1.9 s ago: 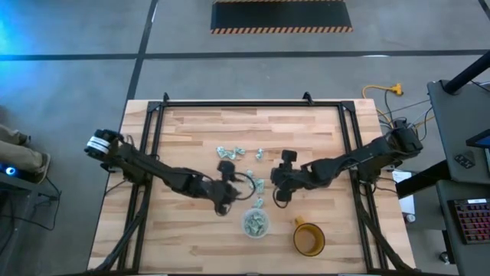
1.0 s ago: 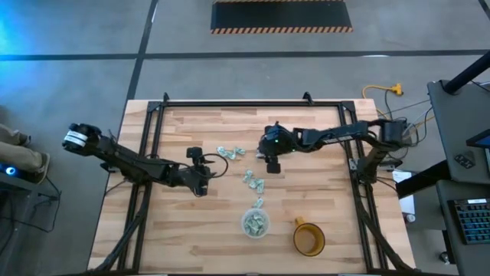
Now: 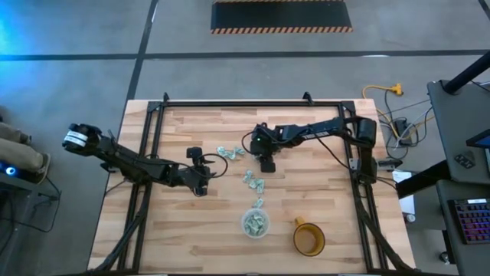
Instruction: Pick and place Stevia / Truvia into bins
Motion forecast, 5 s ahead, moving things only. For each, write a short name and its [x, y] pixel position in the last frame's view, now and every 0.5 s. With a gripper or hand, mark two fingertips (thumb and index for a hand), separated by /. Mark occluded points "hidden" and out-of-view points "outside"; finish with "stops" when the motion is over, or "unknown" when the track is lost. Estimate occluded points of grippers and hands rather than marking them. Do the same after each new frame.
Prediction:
robot's left gripper: [215, 162]/[216, 172] [216, 162]/[217, 171] [216, 162]/[218, 171] [218, 162]/[220, 171] [219, 162]/[221, 171] [220, 162]/[222, 172] [220, 162]/[222, 172] [220, 162]/[222, 172] [220, 163]/[222, 173] [219, 152]/[222, 160] [223, 146]/[226, 154]
robot's right gripper: [258, 159]/[258, 154] [259, 156]/[259, 155] [257, 181]/[257, 180] [255, 201]/[254, 200] [256, 221]/[256, 220] [260, 221]/[259, 220] [259, 225]/[259, 224] [260, 226]/[257, 221] [262, 222]/[259, 214] [263, 190]/[262, 184] [270, 184]/[269, 179]

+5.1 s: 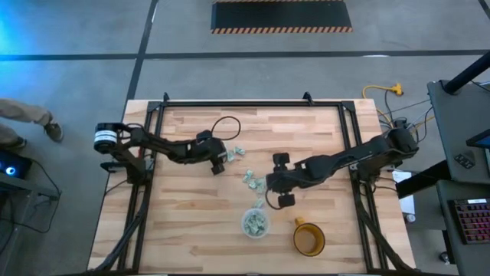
green sweetener packet: hidden hidden [224, 156] [227, 166] [232, 184] [243, 206] [251, 219] stops
robot's left gripper: [222, 146]/[225, 154] [220, 148]/[223, 155] [222, 153]/[223, 154] [225, 161]/[225, 161] [234, 185]/[234, 185] [244, 206]/[244, 207] [253, 221]/[252, 221] [256, 217]/[252, 222] [260, 210]/[253, 220] [257, 219]/[254, 223] [254, 218]/[254, 218]
robot's right gripper: [272, 183]/[271, 178] [276, 179]/[276, 176] [276, 178]/[276, 175] [277, 177]/[276, 174] [275, 172]/[275, 169] stops

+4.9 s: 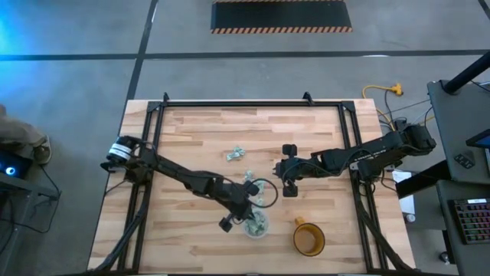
robot's left gripper: [254, 218]/[254, 218] [252, 221]/[252, 221] [255, 215]/[252, 219] [227, 174]/[226, 181] [210, 170]/[210, 177] [208, 169]/[209, 176] [209, 168]/[210, 176] [209, 168]/[210, 176] [210, 168]/[211, 176] stops
robot's right gripper: [274, 172]/[274, 170] [273, 172]/[273, 170] [273, 173]/[273, 170] [268, 175]/[268, 172] [253, 178]/[252, 173] [249, 177]/[248, 170] [250, 179]/[249, 173] [250, 177]/[250, 174] [249, 173]/[249, 173] [252, 200]/[251, 200] [254, 208]/[254, 208]

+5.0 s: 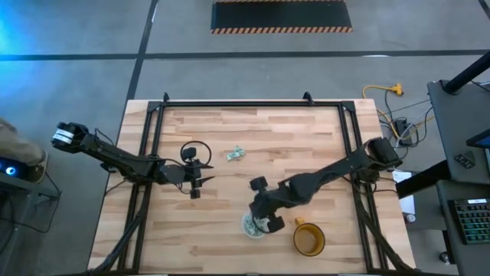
green sweetener packet: [233, 156] [233, 156] [233, 156] [233, 156] [233, 156] [233, 156] [233, 156] [233, 156] hidden [246, 191] [251, 206]
robot's left gripper: [213, 168]/[214, 175] [214, 167]/[215, 175] [214, 168]/[216, 175] [214, 168]/[216, 175] [214, 168]/[215, 175] [225, 160]/[227, 167] [233, 151]/[235, 157] [232, 153]/[234, 158] [236, 167]/[236, 167] [244, 187]/[244, 188] [251, 207]/[251, 207]
robot's right gripper: [254, 208]/[254, 208] [258, 219]/[258, 219] [258, 221]/[258, 221] [260, 225]/[258, 220] [264, 220]/[262, 213] [272, 186]/[272, 182] [284, 178]/[285, 174] [287, 175]/[288, 172] stops

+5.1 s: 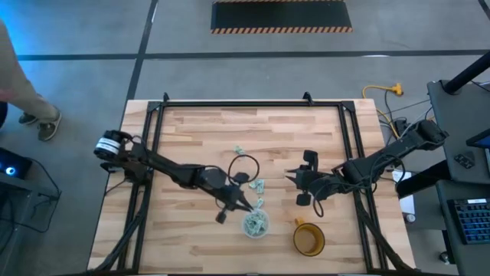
green sweetener packet: [252, 210] [256, 222] stops
person's hand: outside outside outside outside [25, 33]/[35, 36] [11, 41]/[15, 39] [42, 56]/[51, 56] [17, 78]/[23, 81] [21, 103]/[28, 101] outside outside
robot's left gripper: [253, 209]/[252, 210] [257, 224]/[257, 224] [259, 218]/[253, 228] [241, 184]/[239, 198] [221, 171]/[221, 184] [221, 163]/[223, 175] [223, 153]/[227, 165] stops
robot's right gripper: [286, 175]/[287, 172] [285, 175]/[286, 172] [285, 175]/[286, 173] [276, 189]/[276, 186] [261, 186]/[261, 181] [263, 184]/[262, 175] [264, 186]/[263, 178] [263, 192]/[261, 183] [261, 190]/[259, 181] [256, 187]/[254, 178] [250, 190]/[249, 182]

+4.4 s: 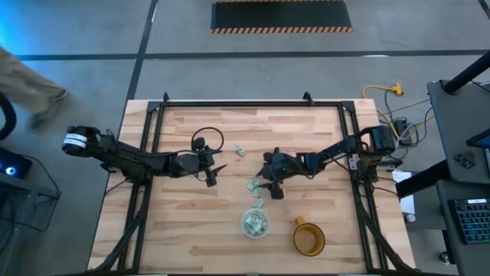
green sweetener packet: [253, 184] [253, 179] [254, 175] [256, 166] [260, 160] stops
green sweetener packet: [256, 190] [256, 184] [256, 178] [257, 167] [261, 162] [261, 160] [262, 158] hidden hidden hidden hidden
robot's right gripper: [257, 186]/[256, 177] [250, 191]/[249, 182] [251, 184]/[251, 182] [251, 162]/[251, 162] [260, 155]/[260, 154] [262, 156]/[263, 152] [261, 152]/[261, 152] [259, 176]/[259, 176] [263, 210]/[263, 210] [258, 221]/[258, 221] [256, 224]/[256, 224]

